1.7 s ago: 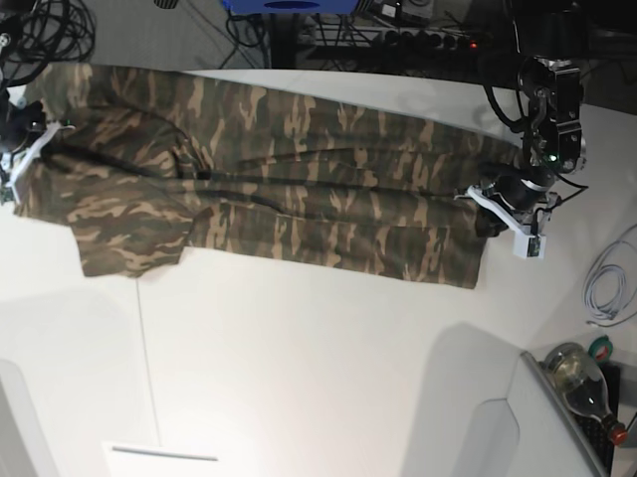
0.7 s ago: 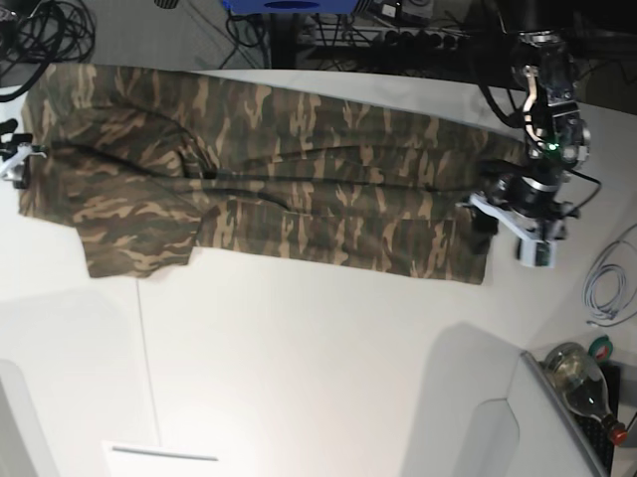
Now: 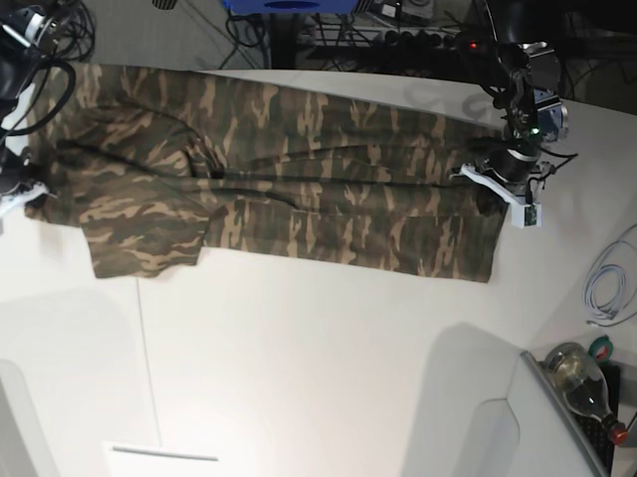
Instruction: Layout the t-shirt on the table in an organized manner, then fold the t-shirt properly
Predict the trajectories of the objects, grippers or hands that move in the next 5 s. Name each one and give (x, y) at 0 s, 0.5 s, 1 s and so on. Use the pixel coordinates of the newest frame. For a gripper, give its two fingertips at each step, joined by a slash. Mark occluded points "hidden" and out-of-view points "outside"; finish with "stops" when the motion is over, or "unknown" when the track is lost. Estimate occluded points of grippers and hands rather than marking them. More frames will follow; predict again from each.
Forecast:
camouflage t-shirt: (265, 174) (268, 173) (271, 172) (273, 170) stops
robot's left gripper: (485, 204)/(485, 204) (504, 230)/(504, 230) (553, 205)/(553, 205) (543, 191)/(543, 191) (545, 199)/(545, 199) (540, 210)/(540, 210) (538, 210)/(537, 210) (545, 211)/(545, 211) (559, 205)/(559, 205) (555, 219)/(543, 221) (554, 183)/(522, 193)
robot's right gripper: (38, 209)/(38, 208) (100, 290)/(83, 288) (125, 290)/(95, 284) (114, 288)/(113, 288) (144, 208)/(143, 208) (164, 131)/(162, 131) (177, 122)/(175, 123) (181, 198)/(159, 207) (193, 195)/(191, 195) (173, 225)/(171, 226) (173, 216)/(171, 217)

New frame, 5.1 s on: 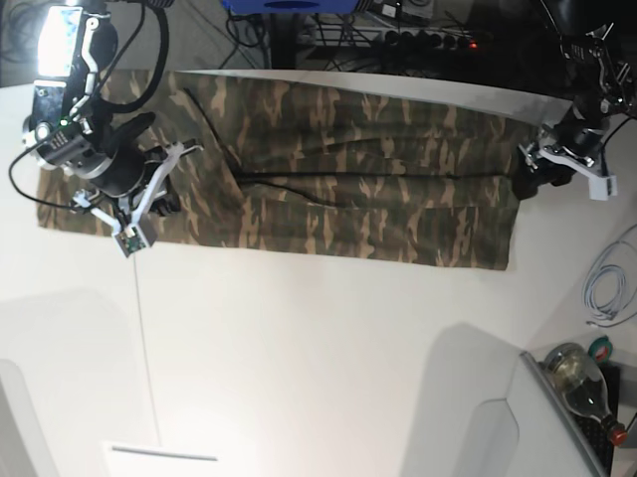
camouflage t-shirt: (277, 167) (277, 167) (303, 168) (314, 168) (291, 167) (277, 166) (272, 166) (268, 166) (268, 166) (265, 166) (262, 166)
robot's left gripper: (548, 185)/(516, 195) (527, 191)/(497, 201) (507, 198)/(504, 199) (532, 220)/(529, 220) (402, 214)/(398, 213) (341, 194)/(337, 192) (329, 199)/(325, 198) (315, 197)/(311, 195) (315, 206)/(311, 204) (309, 199)/(305, 197) (305, 200)/(301, 198)
robot's right gripper: (174, 216)/(171, 217) (174, 210)/(172, 211) (150, 215)/(147, 215) (133, 214)/(131, 214) (133, 214)/(130, 215) (133, 214)/(130, 214) (132, 213)/(130, 214) (132, 220)/(129, 220) stops

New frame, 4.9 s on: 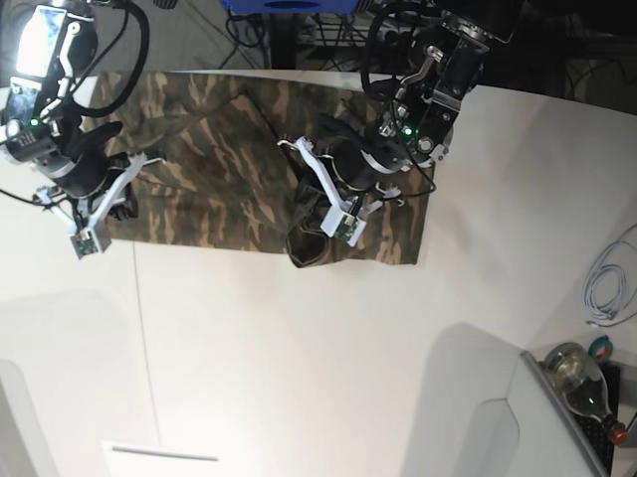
camouflage t-shirt: (262, 166) (262, 166) (262, 166) (262, 166) (262, 166) (262, 166) (256, 166) (247, 167) (238, 167) (243, 174) (250, 191)
robot's left gripper: (304, 200)/(300, 198) (303, 199)/(299, 197) (289, 191)/(268, 179) (255, 206)/(238, 193) (294, 238)/(293, 238) (332, 259)/(331, 259) (494, 206)/(494, 206) (438, 212)/(437, 212) (381, 213)/(380, 213) (375, 214)/(375, 214) (329, 212)/(329, 211)
robot's right gripper: (132, 222)/(129, 222) (132, 222)/(129, 222) (132, 222)/(129, 222) (132, 221)/(129, 222) (134, 221)/(131, 222) (92, 217)/(83, 217) (74, 181)/(42, 161) (135, 167)/(105, 153) (152, 173)/(127, 164) (132, 207)/(130, 207) (204, 233)/(201, 234)

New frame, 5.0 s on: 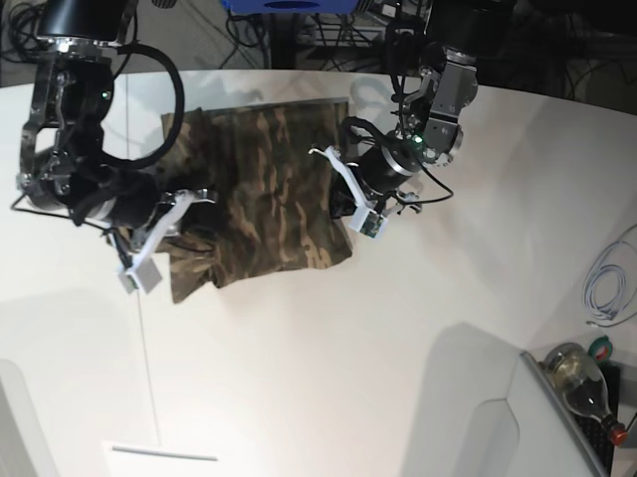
camouflage t-shirt: (251, 191) (254, 190) (257, 190) (264, 191) (265, 197) (265, 200) (265, 200) (265, 200) (266, 199) (270, 194) (274, 188)
robot's left gripper: (330, 212)/(329, 211) (331, 213)/(331, 213) (348, 225)/(347, 225) (458, 209)/(458, 209) (495, 198)/(495, 198) (545, 183)/(545, 182) (576, 173)/(576, 173) (570, 148)/(570, 148) (569, 148)/(569, 148) (570, 151)/(569, 151) (567, 159)/(566, 159)
robot's right gripper: (211, 234)/(207, 234) (248, 222)/(245, 222) (265, 223)/(235, 223) (302, 213)/(269, 221) (369, 178)/(339, 195) (280, 253)/(264, 256) (359, 123)/(320, 152) (344, 136)/(318, 153) (336, 139)/(335, 139) (335, 121)/(334, 122) (341, 124)/(339, 125)

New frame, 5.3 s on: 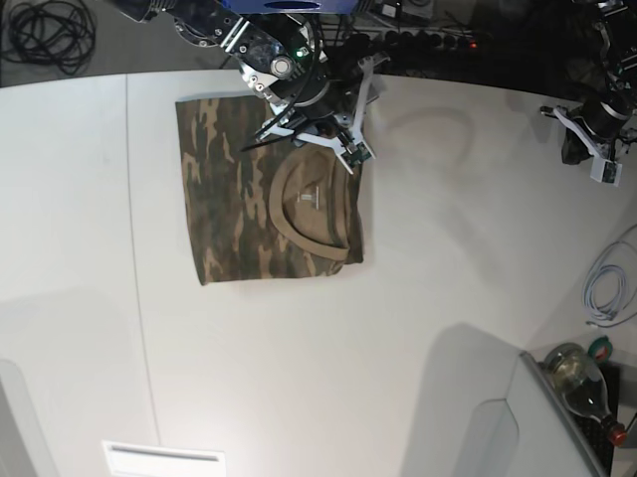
camouflage t-shirt: (274, 188) (274, 188) (275, 188) (276, 188) (276, 187) (276, 187) (280, 188) (280, 188) (280, 188) (288, 186) (319, 189)
robot's left gripper: (567, 160)/(566, 160) (424, 209)/(424, 209) (316, 203)/(316, 203) (330, 190)/(329, 190) (330, 190)/(330, 190) (331, 193)/(331, 192) (343, 213)/(343, 213) (364, 231)/(349, 224) (370, 208)/(326, 199) (325, 195)/(321, 193) (360, 237)/(359, 232)
robot's right gripper: (359, 119)/(333, 134) (233, 225)/(231, 226) (181, 255)/(180, 255) (230, 277)/(230, 278) (213, 269)/(213, 270) (202, 262)/(202, 262) (186, 282)/(185, 283) (162, 258)/(162, 258) (163, 255)/(162, 255) (134, 231)/(133, 232) (80, 222)/(80, 222)

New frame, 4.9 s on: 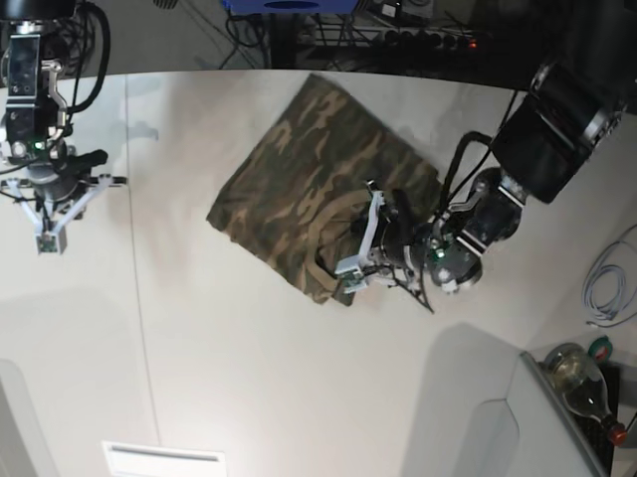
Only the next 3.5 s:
camouflage t-shirt: (324, 189) (299, 192) (274, 195) (267, 188) (267, 179) stops
robot's left gripper: (360, 231)/(358, 226) (288, 241)/(289, 235) (273, 238)/(274, 233) (264, 234)/(265, 229) (263, 282)/(274, 229) (285, 337)/(280, 304) (394, 125)/(394, 125) outside
robot's right gripper: (79, 222)/(78, 222) (81, 207)/(80, 207) (83, 195)/(83, 195) (84, 195)/(83, 195) (85, 195)/(84, 195) (79, 175)/(79, 175) (84, 61)/(84, 61) outside

